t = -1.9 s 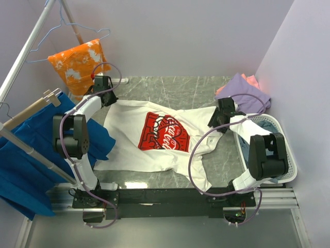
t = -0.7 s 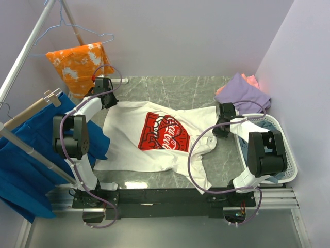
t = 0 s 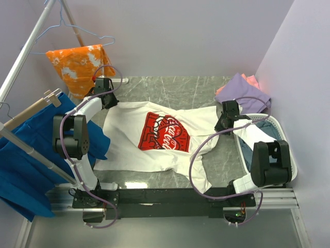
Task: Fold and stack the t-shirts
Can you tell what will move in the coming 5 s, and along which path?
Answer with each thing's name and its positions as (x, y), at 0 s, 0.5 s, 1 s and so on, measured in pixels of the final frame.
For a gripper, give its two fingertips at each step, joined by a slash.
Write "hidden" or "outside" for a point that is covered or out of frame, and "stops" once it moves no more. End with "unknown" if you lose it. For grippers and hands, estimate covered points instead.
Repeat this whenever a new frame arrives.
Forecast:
robot's right gripper: (217, 130)/(219, 131) (214, 132)/(218, 135) (216, 132)/(221, 135) (218, 134)/(218, 134) (219, 132)/(219, 132) (216, 131)/(223, 134) (217, 134)/(219, 135) (218, 134)/(219, 134) (218, 133)/(220, 134) (219, 133)/(219, 133) (224, 117)/(224, 117)

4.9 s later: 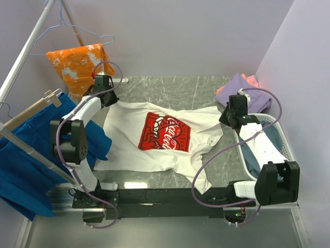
white t-shirt with red Coca-Cola print: (158, 140) (158, 142) (158, 142) (158, 141) (159, 137) (160, 133) stops
robot's left gripper: (116, 101)/(116, 101) (111, 108)/(111, 108) (105, 121)/(115, 116) (121, 102)/(128, 99) (128, 111)/(133, 109) (126, 99)/(131, 96) (126, 105)/(133, 101) (147, 112)/(154, 110) (144, 115)/(150, 113) stops
robot's right gripper: (223, 119)/(223, 119) (226, 120)/(226, 120) (222, 127)/(231, 132) (210, 115)/(218, 119) (202, 112)/(210, 116) (197, 91)/(204, 95) (196, 86)/(206, 90) (184, 113)/(191, 115) (186, 109)/(193, 110) (184, 113)/(191, 114) (186, 112)/(193, 112)

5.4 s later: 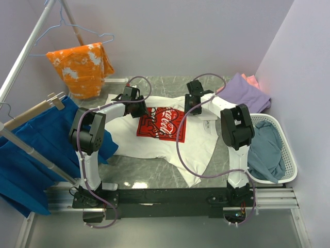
robot's left gripper: (143, 116)/(149, 114) (143, 116)/(149, 114) (143, 116)/(149, 115) (143, 116)/(149, 115) (143, 117)/(149, 115) (143, 117)/(149, 115) (143, 116)/(149, 115) (144, 116)/(150, 115) (134, 113)/(141, 110) (116, 102)/(122, 98) (109, 103)/(115, 99)
robot's right gripper: (187, 114)/(193, 114) (187, 114)/(194, 115) (190, 113)/(195, 113) (193, 113)/(193, 113) (193, 113)/(193, 113) (193, 113)/(193, 113) (191, 112)/(191, 112) (185, 119)/(185, 119) (190, 115)/(197, 115) (196, 103)/(201, 104) (200, 99)/(205, 101)

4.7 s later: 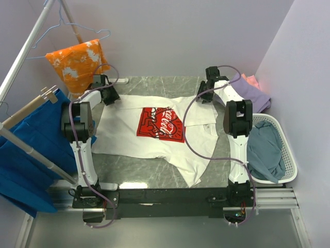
white t-shirt with red Coca-Cola print: (161, 131) (158, 130) (158, 130) (158, 130) (158, 130) (158, 130) (158, 129) (157, 128) (157, 126) stops
robot's left gripper: (114, 102)/(120, 99) (110, 102)/(115, 98) (125, 100)/(137, 97) (114, 141)/(129, 135) (112, 148)/(126, 141) (111, 149)/(126, 142) (111, 150)/(126, 142) (111, 149)/(126, 141) (112, 148)/(127, 141) stops
robot's right gripper: (197, 101)/(202, 103) (202, 99)/(207, 101) (191, 87)/(201, 88) (180, 163)/(191, 160) (175, 189)/(187, 183) (176, 186)/(185, 182) (181, 180)/(190, 176) (187, 176)/(187, 176) (191, 156)/(191, 156) (188, 130)/(190, 130) (184, 133)/(193, 133)

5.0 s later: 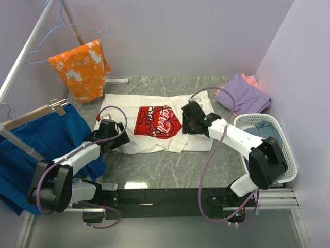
white t-shirt with red Coca-Cola print: (156, 123) (156, 123) (156, 123) (156, 123) (158, 121) (158, 121) (158, 121) (158, 122) (157, 122) (159, 126) (160, 131)
robot's left gripper: (113, 146)/(128, 139) (114, 145)/(129, 139) (114, 145)/(129, 139) (114, 146)/(128, 139) (115, 148)/(130, 142) (113, 151)/(121, 145) (106, 155)/(114, 146) (108, 152)/(111, 148) (108, 150)/(108, 150) (103, 146)/(103, 146) (96, 142)/(96, 142)
robot's right gripper: (185, 131)/(194, 131) (177, 153)/(184, 154) (177, 152)/(177, 152) (185, 146)/(185, 146) (202, 147)/(202, 147) (202, 147)/(202, 147) (199, 145)/(199, 145) (199, 144)/(199, 144) (198, 144)/(198, 144) (185, 168)/(185, 168) (183, 177)/(183, 177)

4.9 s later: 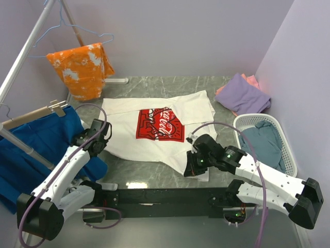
white t-shirt with red Coca-Cola print: (160, 131) (161, 132) (161, 128) (160, 124) (160, 122) stops
robot's left gripper: (99, 146)/(99, 146) (98, 142)/(98, 142) (99, 132)/(99, 132) (102, 125)/(102, 125) (105, 123)/(105, 123) stops
robot's right gripper: (184, 175)/(184, 175) (184, 173)/(184, 173) (188, 152)/(188, 152) (188, 134)/(188, 134) (189, 118)/(200, 118) (186, 140)/(197, 139) (183, 148)/(194, 146) (190, 149)/(190, 149) (208, 134)/(208, 134) (215, 127)/(215, 127) (217, 116)/(217, 116)

